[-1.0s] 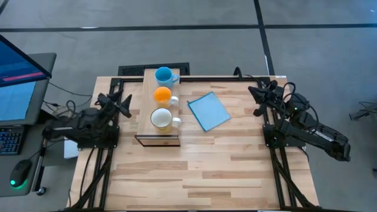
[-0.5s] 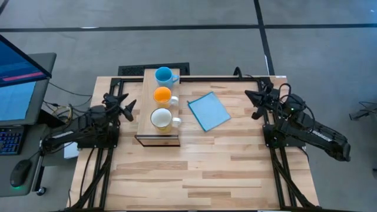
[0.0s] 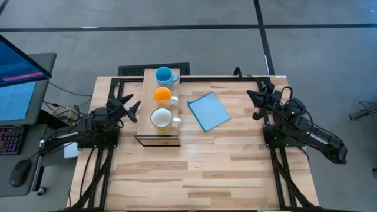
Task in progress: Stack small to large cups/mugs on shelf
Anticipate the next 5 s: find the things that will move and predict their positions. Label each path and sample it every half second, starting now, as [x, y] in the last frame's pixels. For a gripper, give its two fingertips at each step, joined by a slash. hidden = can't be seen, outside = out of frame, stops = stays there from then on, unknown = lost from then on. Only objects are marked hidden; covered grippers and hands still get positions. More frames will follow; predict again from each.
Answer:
robot's right gripper: [247, 91]/[247, 90] [247, 94]/[247, 93] [246, 93]/[246, 93] [245, 94]/[246, 93] [243, 96]/[243, 95] stops

